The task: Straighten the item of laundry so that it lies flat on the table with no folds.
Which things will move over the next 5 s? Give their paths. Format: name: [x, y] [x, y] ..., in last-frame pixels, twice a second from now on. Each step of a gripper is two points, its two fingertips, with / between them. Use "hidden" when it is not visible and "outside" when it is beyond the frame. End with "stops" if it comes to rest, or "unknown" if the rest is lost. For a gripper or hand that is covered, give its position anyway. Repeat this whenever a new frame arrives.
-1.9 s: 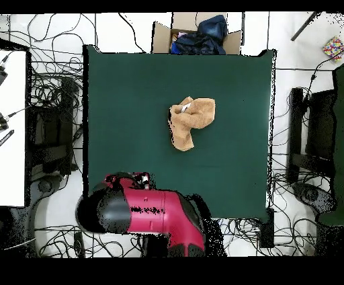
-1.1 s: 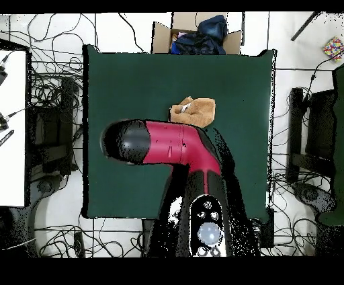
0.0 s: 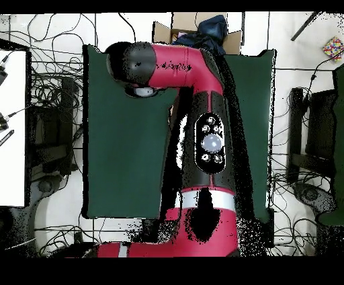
gripper: [142, 82]/[154, 81] [148, 71]/[160, 70] [156, 66]/[167, 65] [164, 61]/[175, 59] [167, 57]/[178, 54] [176, 55]/[187, 52] [184, 53]/[195, 50] [183, 54]/[194, 50] [186, 50]/[197, 46] [193, 47]/[205, 43] [199, 49]/[210, 45]

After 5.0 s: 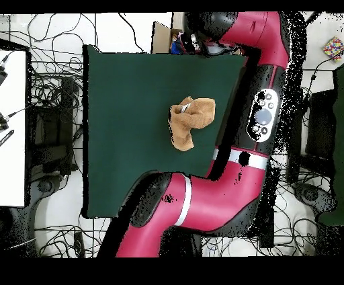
gripper: [198, 49]/[210, 45] [201, 49]/[212, 45] [204, 52]/[215, 48] [203, 57]/[214, 54] [201, 57]/[212, 54] [206, 60]/[217, 57] [212, 63]/[223, 60] [204, 75]/[215, 71] [200, 81]/[210, 77] [199, 82]/[209, 79] [201, 80]/[211, 76]

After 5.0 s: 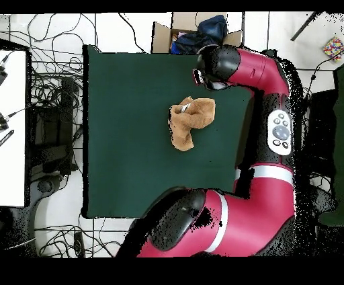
gripper: [201, 79]/[211, 76] [204, 81]/[214, 78] [206, 87]/[215, 85] [206, 92]/[216, 90] [204, 98]/[213, 95] [199, 111]/[207, 108] [198, 111]/[207, 108] [198, 108]/[207, 106] stops

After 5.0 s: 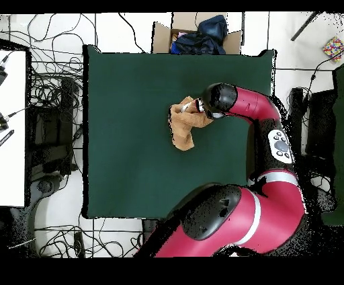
tan towel: [190, 120] [190, 119] [190, 119] [188, 120] [182, 123] [180, 119] [177, 119] [174, 118] [180, 110] [183, 97] [194, 82]
gripper: [199, 108]/[207, 105] [202, 106]/[206, 105] [204, 105]/[204, 105] [203, 107]/[203, 107] [199, 110]/[199, 110] [187, 108]/[187, 108] [177, 111]/[177, 111] [178, 109]/[178, 109] [181, 95]/[181, 95] [189, 72]/[189, 72] [200, 60]/[200, 60]

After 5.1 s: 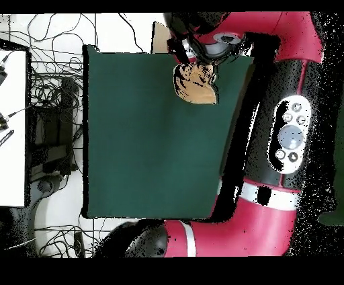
tan towel: [195, 80] [195, 79] [195, 77] [179, 89] [170, 98] [166, 107] [161, 115] [157, 116] [157, 120] [159, 141] [174, 118]
gripper: [201, 60]/[201, 60] [206, 57]/[206, 57] [199, 62]/[199, 62] [181, 73]/[181, 73] [169, 90]/[169, 90] [167, 105]/[167, 105] [167, 120]/[167, 120] [163, 133]/[163, 133] [153, 148]/[153, 148] [156, 143]/[156, 143] [181, 103]/[181, 103]

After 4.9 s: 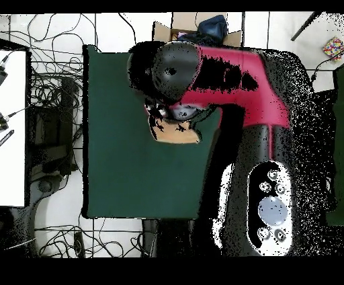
tan towel: [173, 120] [184, 99] [188, 93] [194, 85] [206, 76] [211, 68] [206, 57] [201, 57] [201, 54] [191, 63] [181, 81]
gripper: [179, 108]/[179, 108] [192, 76]/[192, 76] [195, 65]/[195, 65] [203, 60]/[203, 60] [216, 54]/[216, 54] [222, 42]/[222, 42] [212, 32]/[212, 32] [210, 28]/[210, 28] [199, 27]/[199, 27] [192, 48]/[192, 48] [176, 72]/[176, 72]

